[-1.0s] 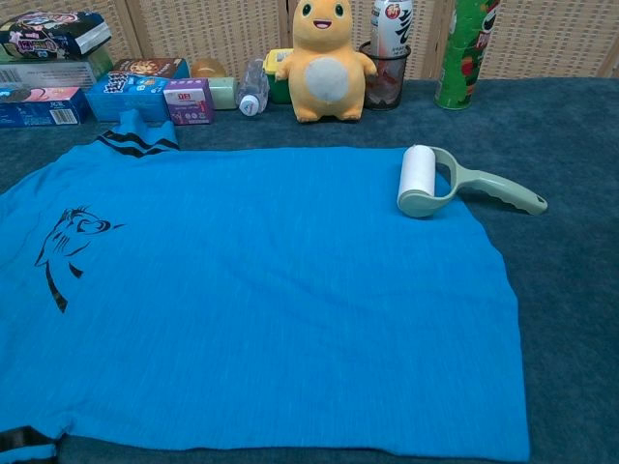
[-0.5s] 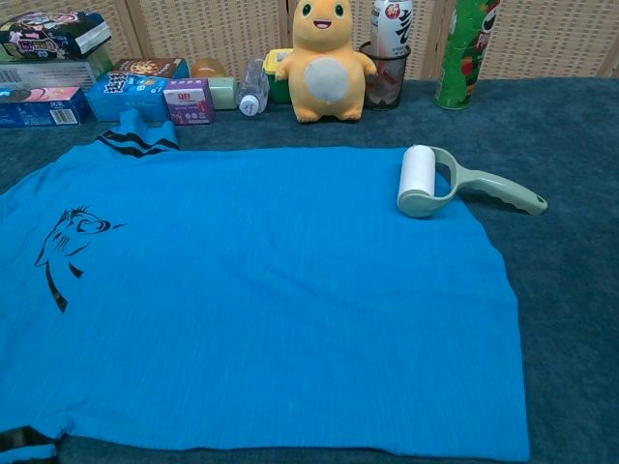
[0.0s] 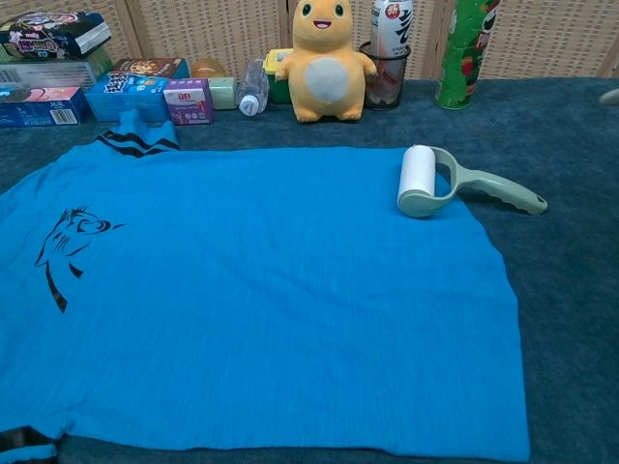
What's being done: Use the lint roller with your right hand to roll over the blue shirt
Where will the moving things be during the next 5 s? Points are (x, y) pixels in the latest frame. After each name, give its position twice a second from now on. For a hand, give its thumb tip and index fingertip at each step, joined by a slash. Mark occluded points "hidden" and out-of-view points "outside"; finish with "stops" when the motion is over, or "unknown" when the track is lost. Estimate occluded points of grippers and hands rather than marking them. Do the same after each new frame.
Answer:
pale green lint roller: (457, 184) (457, 184) (457, 184) (456, 184) (455, 184) (455, 179) (460, 156) (443, 135) (403, 132) (360, 160) (282, 166)
right robot hand: (617, 193)/(600, 100) (547, 208)/(515, 115) (510, 214)/(479, 146) (498, 225)/(474, 169) (490, 220)/(475, 173) (482, 194)/(471, 180) (490, 160)/(470, 173) (486, 137)/(452, 135) (450, 126)/(415, 116) (391, 146)/(357, 134) (308, 147)/(274, 144)

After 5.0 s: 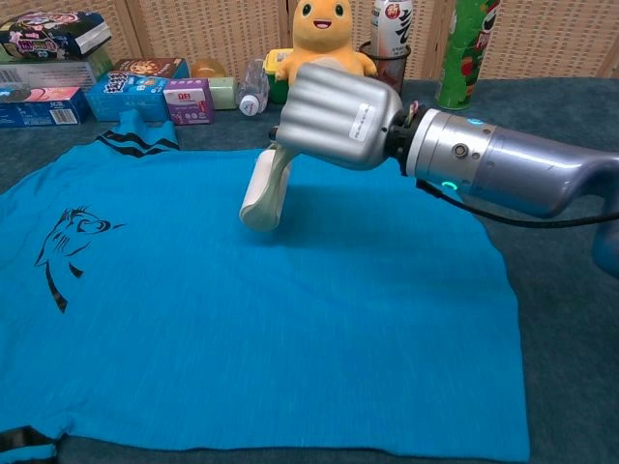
pale green lint roller: (282, 166) (288, 188) (352, 185) (397, 181) (358, 198) (314, 226) (339, 223) (418, 186) (456, 147) (516, 151) (524, 167)
right robot hand: (308, 147)/(274, 144) (311, 173)/(278, 168) (377, 167)/(345, 162) (423, 164)/(392, 159) (387, 183)/(356, 176) (342, 208)/(310, 201) (366, 203)/(335, 195) (445, 165)/(414, 158) (485, 124)/(451, 113) (545, 128)/(497, 98) (559, 165)/(477, 105)

